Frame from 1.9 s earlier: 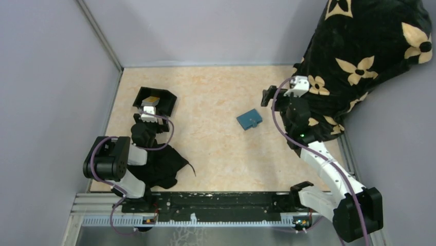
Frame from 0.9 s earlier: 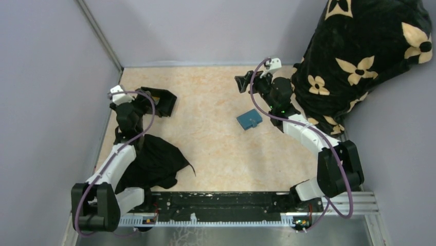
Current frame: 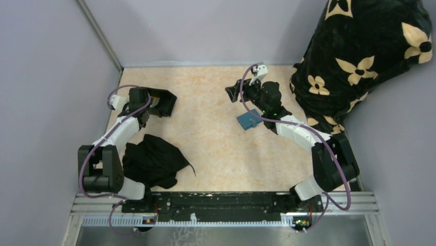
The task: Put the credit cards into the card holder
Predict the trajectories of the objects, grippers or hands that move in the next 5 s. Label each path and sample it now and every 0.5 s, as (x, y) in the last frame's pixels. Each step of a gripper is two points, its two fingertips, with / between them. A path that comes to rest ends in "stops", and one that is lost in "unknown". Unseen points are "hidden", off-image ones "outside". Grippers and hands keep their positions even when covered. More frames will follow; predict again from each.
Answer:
black open box: (155, 101) (156, 101) (159, 101) (161, 101) (174, 100) (198, 99) (209, 100) (211, 101) stops
gold credit card: (151, 101) (151, 101) (154, 100) (156, 99) (170, 97) (194, 96) (205, 96) (207, 96) hidden hidden hidden
robot's left gripper: (142, 116)/(146, 100) (144, 116)/(147, 103) (146, 115)/(148, 106) (149, 108)/(149, 107) (160, 104)/(160, 104) (189, 100)/(189, 100) (199, 102)/(201, 101) (192, 103)/(200, 95) (182, 102)/(189, 94) (178, 104)/(184, 95) (182, 106)/(187, 98)
robot's right gripper: (226, 88)/(239, 83) (224, 91)/(237, 87) (224, 91)/(237, 87) (224, 92)/(236, 88) (222, 94)/(233, 90) (215, 102)/(226, 97) (212, 104)/(221, 99) (208, 103)/(217, 98) (201, 100)/(210, 95) (197, 96)/(206, 92) (200, 97)/(209, 93)

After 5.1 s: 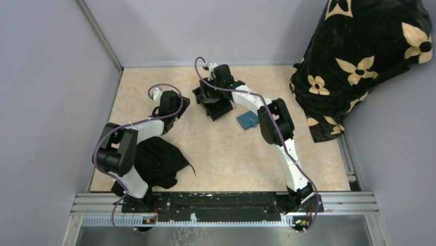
robot's left gripper: (182, 106)/(188, 99) (184, 108)/(190, 101) (186, 108)/(191, 102) (188, 107)/(193, 100) (189, 107)/(194, 101) stops
robot's right gripper: (200, 97)/(209, 93) (203, 96)/(208, 94) (202, 96)/(207, 95) (201, 97)/(206, 96) (201, 97)/(205, 96) (204, 96)/(207, 94) (211, 95)/(213, 94) (204, 100)/(210, 96) (202, 99)/(209, 96) stops

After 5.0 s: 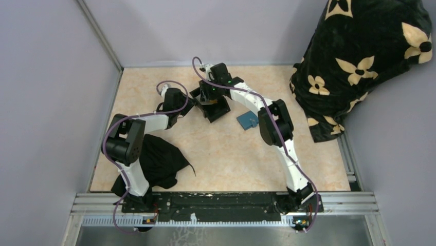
gold credit card: (211, 101) (210, 100) (210, 99) (209, 98) hidden (223, 100) (221, 121) (220, 118) stops
robot's left gripper: (192, 105)/(196, 101) (193, 105)/(196, 101) (194, 105)/(198, 101) (193, 104)/(198, 100) (186, 92)/(192, 87) (198, 91)/(204, 91) (212, 106)/(213, 108) (214, 115)/(214, 117) (215, 114)/(215, 116) (215, 117)/(215, 118) (216, 118)/(216, 118)
robot's right gripper: (200, 101)/(205, 98) (200, 100)/(204, 98) (200, 98)/(201, 97) (210, 94)/(210, 94) (211, 85)/(211, 84) (226, 93)/(226, 93) (224, 114)/(224, 114) (224, 111)/(224, 110) (222, 113)/(222, 112) stops

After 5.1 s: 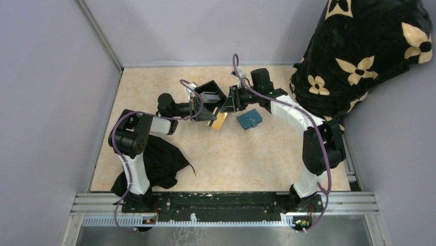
gold credit card: (218, 120) (218, 113) (219, 109) (221, 107) (221, 107) (230, 109) (245, 115) (247, 118) (255, 126) (261, 129) (264, 128)
robot's left gripper: (216, 117)/(216, 117) (215, 110)/(215, 110) (218, 108)/(218, 108) (219, 106)/(219, 106) (220, 105)/(220, 105) (218, 107)/(219, 106) (230, 120)/(231, 120) (233, 119)/(235, 119) (233, 114)/(237, 115) (239, 117)/(241, 118) (241, 124)/(242, 124)
robot's right gripper: (220, 110)/(223, 109) (225, 113)/(230, 112) (223, 106)/(227, 105) (222, 107)/(226, 106) (222, 107)/(222, 107) (232, 107)/(233, 107) (246, 118)/(246, 118) (247, 117)/(247, 117) (257, 124)/(257, 124) (264, 126)/(265, 126) (265, 127)/(266, 127)

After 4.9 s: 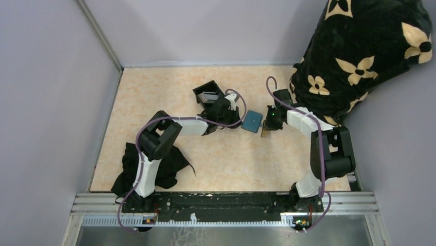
gold credit card: (264, 129) (264, 125) (264, 122) (263, 123) (261, 123) (259, 122) (258, 119) (252, 116) (244, 119) (244, 117) (238, 114)
blue card holder: (252, 121) (252, 121) (253, 122) (253, 122) (252, 121) (251, 121) (251, 120) (249, 121) (242, 120) (241, 121) (238, 122)
robot's left gripper: (240, 123)/(242, 123) (242, 126)/(243, 126) (242, 126)/(243, 126) (242, 126)/(243, 126) (241, 126)/(243, 126) (241, 126)/(242, 126) (241, 127)/(242, 127) (242, 133)/(243, 133) (238, 137)/(240, 137) (223, 144)/(224, 144) (218, 138)/(220, 138)
robot's right gripper: (265, 128)/(266, 129) (265, 124)/(265, 125) (264, 123)/(264, 123) (263, 124)/(263, 124) (261, 125)/(262, 125) (260, 124)/(260, 124) (258, 121)/(258, 121) (250, 116)/(251, 117) (243, 121)/(244, 121) (243, 119)/(243, 119) (238, 114)/(238, 114)

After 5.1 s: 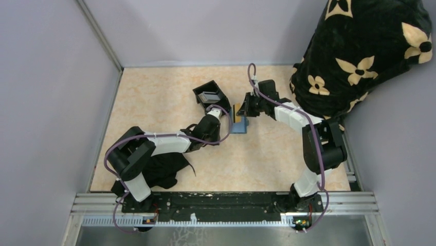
gold credit card: (237, 113) (229, 118) (224, 120) (218, 121) (214, 127) (211, 133) (208, 135) (206, 136) (201, 138) stops
blue card holder: (238, 122) (234, 124) (228, 126) (222, 129) (218, 132) (215, 134) (213, 134) (210, 133) (204, 133) stops
robot's left gripper: (218, 138)/(219, 138) (217, 136)/(218, 137) (212, 136)/(213, 136) (204, 135)/(207, 135) (201, 134)/(204, 134) (201, 132)/(203, 132) (203, 130)/(203, 130) (201, 130)/(203, 130) (191, 139)/(194, 138) (184, 137)/(190, 134) (184, 135)/(190, 130)
robot's right gripper: (237, 114)/(237, 114) (229, 118)/(230, 118) (225, 123)/(225, 123) (219, 122)/(219, 122) (212, 130)/(212, 129) (208, 134)/(208, 134) (207, 137)/(208, 137) (206, 136)/(206, 136) (201, 138)/(201, 138) stops

